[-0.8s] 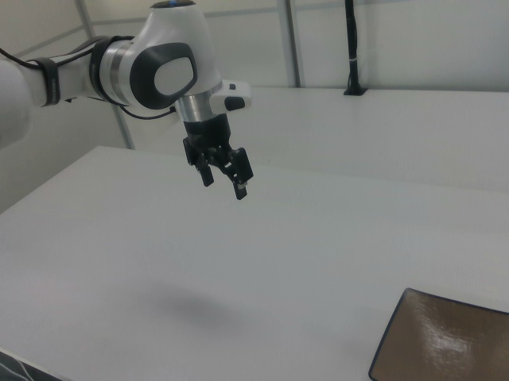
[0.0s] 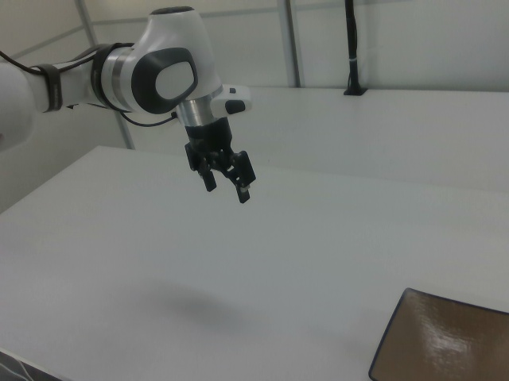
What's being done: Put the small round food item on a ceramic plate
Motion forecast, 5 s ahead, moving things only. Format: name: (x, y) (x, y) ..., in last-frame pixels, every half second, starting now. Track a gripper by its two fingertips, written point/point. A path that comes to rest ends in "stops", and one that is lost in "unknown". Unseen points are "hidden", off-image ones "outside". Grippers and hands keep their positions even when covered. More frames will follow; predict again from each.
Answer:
gripper: (245, 200)/(215, 190) (245, 204)/(214, 194) (251, 211)/(219, 203) (278, 244)/(240, 243) (320, 290)/(276, 286) (357, 335)/(306, 330) outside/(330, 376) outside outside outside outside

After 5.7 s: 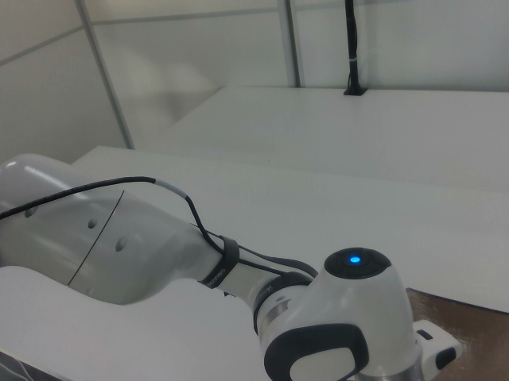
small dark red round food item: hidden hidden hidden (435, 336) (450, 341) (447, 345) (441, 348) stops
gripper: outside outside outside (436, 338)/(431, 335) (456, 347)/(419, 328) (462, 348)/(412, 323) (458, 335)/(408, 313) (414, 284)/(368, 265) (311, 223)/(272, 208) (248, 184)/(214, 172) (235, 187)/(205, 179)

